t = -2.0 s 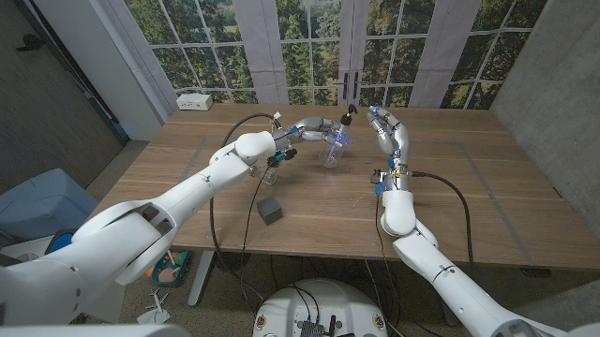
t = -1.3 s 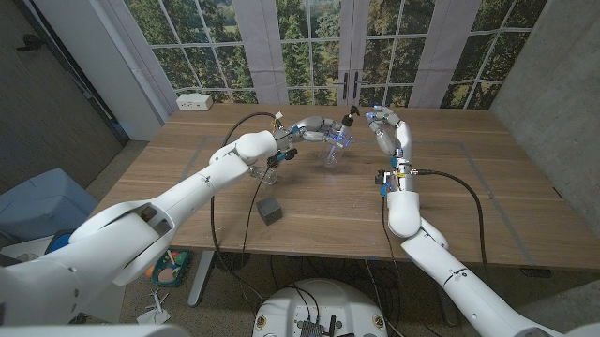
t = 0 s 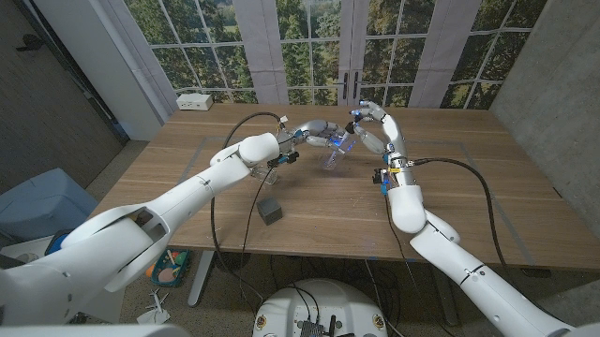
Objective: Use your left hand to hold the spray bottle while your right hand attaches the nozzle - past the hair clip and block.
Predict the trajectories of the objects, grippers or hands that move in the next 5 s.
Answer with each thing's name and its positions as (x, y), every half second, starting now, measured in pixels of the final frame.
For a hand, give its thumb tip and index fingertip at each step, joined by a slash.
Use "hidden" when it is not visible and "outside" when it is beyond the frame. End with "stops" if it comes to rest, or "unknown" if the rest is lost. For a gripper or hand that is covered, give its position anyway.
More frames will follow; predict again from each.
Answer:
right hand: (355, 127)/(352, 113) (356, 128)/(355, 112) (359, 126)/(358, 115) (365, 124)/(363, 117) (370, 125)/(369, 120) (366, 128)/(365, 123) (361, 130)/(358, 121) (359, 128)/(357, 116) (362, 126)/(362, 115) (368, 126)/(368, 120) (364, 128)/(363, 122)

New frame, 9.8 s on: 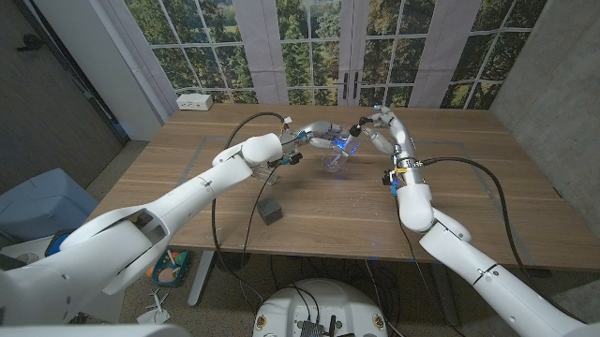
clear spray bottle with black nozzle: (343, 149) (344, 149) (343, 149) (342, 149) (341, 147) (340, 146) (337, 143) (331, 141) (326, 144) stops
left hand: (348, 155)/(349, 137) (349, 156)/(349, 137) (348, 156)/(349, 137) (347, 156)/(348, 137) (345, 155)/(346, 136) (344, 154)/(345, 135) (342, 151)/(342, 132) (337, 149)/(337, 131) (332, 150)/(332, 134) (330, 153)/(329, 137) (331, 155)/(326, 138)
right hand: (366, 129)/(366, 119) (368, 131)/(368, 123) (363, 131)/(362, 123) (355, 132)/(353, 120) (356, 129)/(358, 110) (356, 120)/(363, 103) (364, 110)/(369, 100) (371, 110)/(375, 98) (375, 113)/(379, 96) stops

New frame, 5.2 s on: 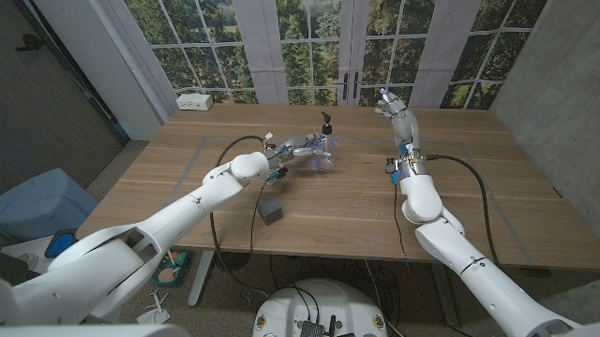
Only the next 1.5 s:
left hand: (331, 155)/(325, 138) (322, 141)/(317, 128) (314, 127)/(309, 117) (308, 118)/(305, 111)

